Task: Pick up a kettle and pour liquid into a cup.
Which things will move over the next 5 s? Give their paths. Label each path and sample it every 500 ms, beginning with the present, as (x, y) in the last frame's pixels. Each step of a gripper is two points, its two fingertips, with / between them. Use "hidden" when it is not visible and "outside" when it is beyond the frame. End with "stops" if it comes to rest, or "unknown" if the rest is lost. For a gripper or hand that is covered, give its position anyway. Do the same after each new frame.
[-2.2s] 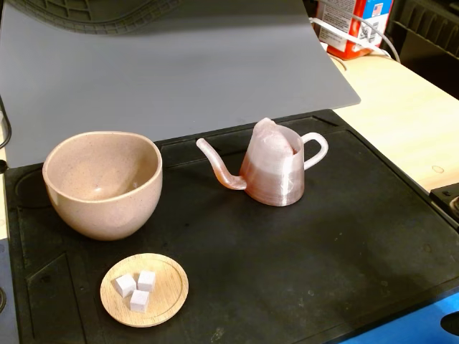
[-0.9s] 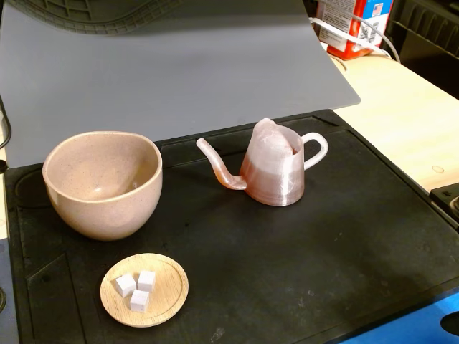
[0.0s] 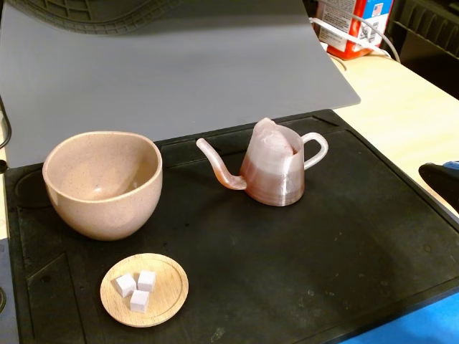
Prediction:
translucent pink kettle: (270, 164) (270, 164) (270, 164) (270, 164) (270, 164) (270, 164) (270, 164) (270, 164) (270, 162) (270, 160) (261, 131)
gripper: (439, 176)/(426, 175) (412, 141)/(399, 139) (399, 137)/(372, 149) (347, 126)/(322, 138) (324, 135)/(301, 148) (325, 135)/(302, 147) (321, 131)/(298, 143) (307, 131)/(285, 143) (313, 122)/(290, 134) (318, 123)/(315, 124) (318, 86)/(316, 87)

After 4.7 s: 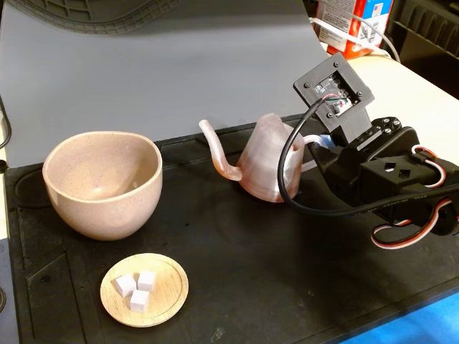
translucent pink kettle: (269, 159) (255, 113) (240, 100) (217, 93) (202, 80) (201, 93) (203, 92) (220, 95) (258, 115) (266, 147) (269, 155)
gripper: (315, 124)/(312, 125) (306, 69)/(304, 71) (294, 56)/(292, 58) (258, 47)/(257, 49) (216, 15)/(215, 18) (216, 12)/(216, 15) (216, 12)/(216, 14) (246, 38)/(245, 40) (309, 69)/(307, 70) (306, 109)/(305, 110) (308, 110)/(308, 111)

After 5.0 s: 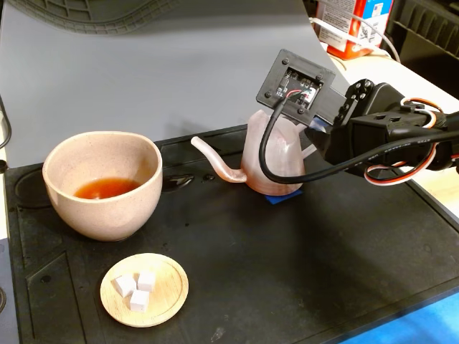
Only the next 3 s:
gripper: (308, 110)/(308, 111) (310, 111)/(309, 112) (308, 111)/(299, 123) (306, 127)/(297, 140) (348, 106)/(348, 107) outside (445, 300)/(444, 300)

